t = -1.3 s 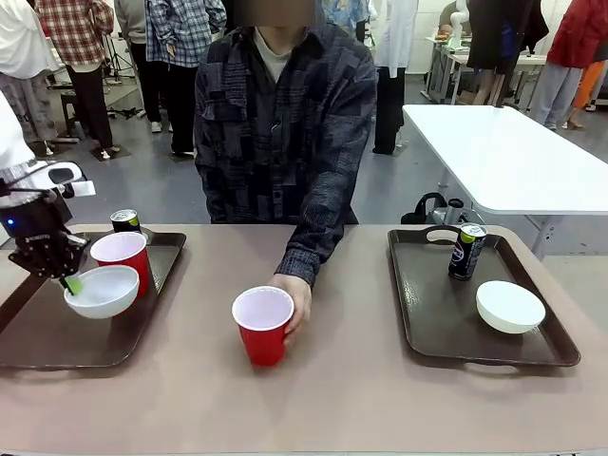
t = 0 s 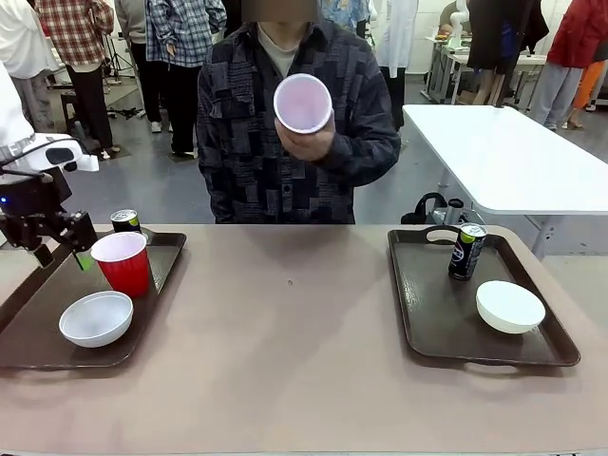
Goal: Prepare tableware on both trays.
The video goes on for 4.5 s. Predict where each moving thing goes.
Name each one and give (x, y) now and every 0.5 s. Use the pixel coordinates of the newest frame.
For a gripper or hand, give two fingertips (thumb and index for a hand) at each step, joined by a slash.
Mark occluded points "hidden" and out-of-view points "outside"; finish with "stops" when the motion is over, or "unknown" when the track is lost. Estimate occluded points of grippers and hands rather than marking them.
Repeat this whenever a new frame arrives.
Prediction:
red plastic cup: (303, 105) (364, 169) (425, 234) (437, 255) (438, 264) (438, 270) stops
human hand: (277, 121)/(331, 116) (337, 176)/(389, 181) (397, 232)/(448, 246) outside outside outside outside outside outside outside
robot's left gripper: (85, 266)/(47, 264) (95, 249)/(45, 247) (95, 252)/(45, 249) (95, 252)/(45, 249) (97, 251)/(47, 249) (68, 188)/(49, 224) outside outside stops

